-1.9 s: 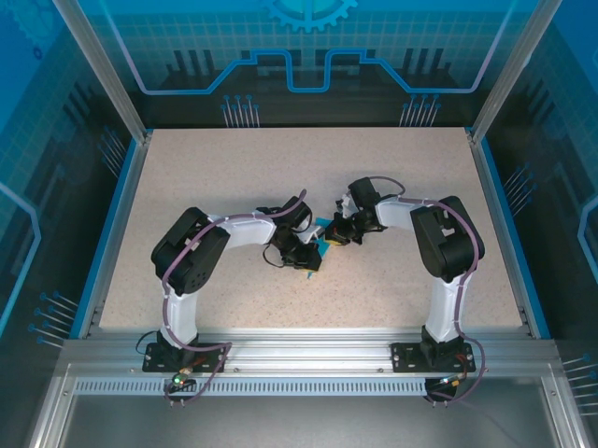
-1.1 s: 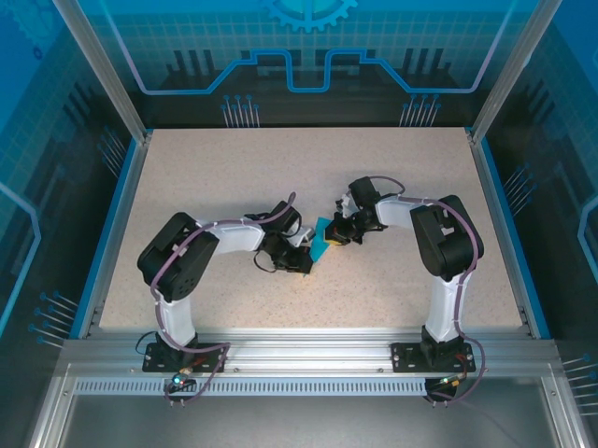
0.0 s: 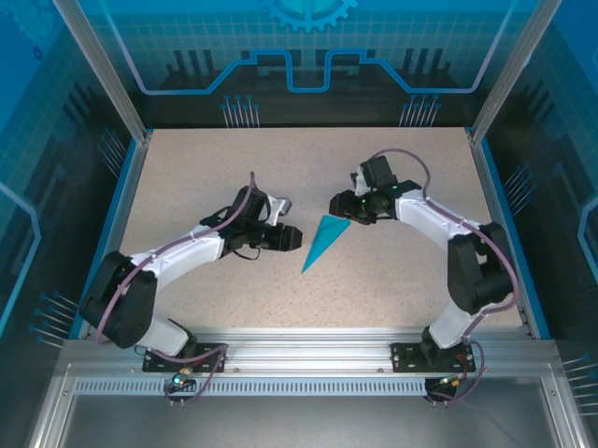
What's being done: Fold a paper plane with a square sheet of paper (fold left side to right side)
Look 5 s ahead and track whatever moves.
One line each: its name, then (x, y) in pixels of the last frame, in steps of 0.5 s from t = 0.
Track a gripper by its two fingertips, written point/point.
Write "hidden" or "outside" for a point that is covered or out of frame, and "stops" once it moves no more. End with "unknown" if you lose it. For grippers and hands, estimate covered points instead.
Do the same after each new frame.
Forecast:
blue paper plane: (325, 237) (325, 237) (325, 237) (318, 231) (312, 245) (322, 248) (333, 246) (329, 243) stops
robot's left gripper: (292, 240)/(302, 241) (270, 223)/(288, 222) (265, 220)/(284, 219) (262, 219)/(282, 218) (250, 211)/(273, 209) (250, 213)/(273, 211) (250, 214)/(274, 212) (249, 214)/(275, 212) (232, 214)/(261, 209) (221, 217)/(252, 211) (221, 218)/(252, 212)
robot's right gripper: (332, 212)/(346, 216) (318, 226)/(338, 234) (321, 239)/(332, 244) (326, 232)/(326, 232) (316, 246)/(316, 246) (333, 252)/(333, 252) (344, 250)/(346, 250) (345, 241)/(361, 242) (306, 255)/(325, 247) (316, 264)/(331, 253) (322, 263)/(334, 253)

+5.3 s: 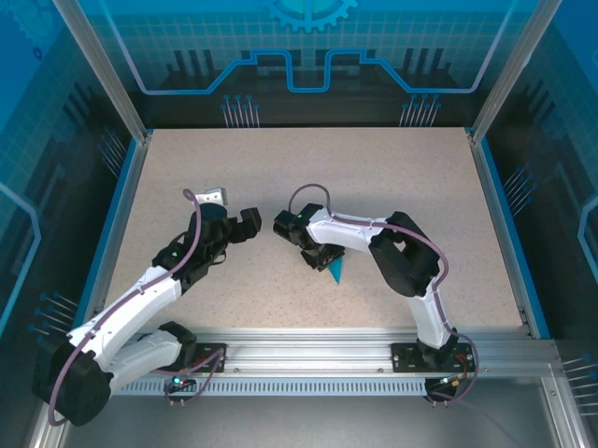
blue paper plane: (328, 244) (334, 238) (338, 233) (341, 227) (345, 218) (348, 204) (350, 199) (353, 199) stops
robot's left gripper: (221, 219)/(252, 212) (221, 219)/(253, 213) (223, 221)/(254, 214) (225, 222)/(256, 215) (225, 221)/(257, 215) (232, 217)/(263, 212) (237, 214)/(268, 209) (238, 209)/(268, 204) (218, 202)/(248, 193) (185, 210)/(219, 202) (187, 218)/(221, 216)
robot's right gripper: (329, 263)/(337, 256) (337, 252)/(337, 252) (347, 233)/(348, 233) (344, 239)/(349, 238) (345, 231)/(346, 231) (348, 209)/(351, 209) (348, 213)/(354, 212) (347, 208)/(357, 207) (363, 198)/(391, 195) (417, 211)/(453, 217) (400, 213)/(431, 214)

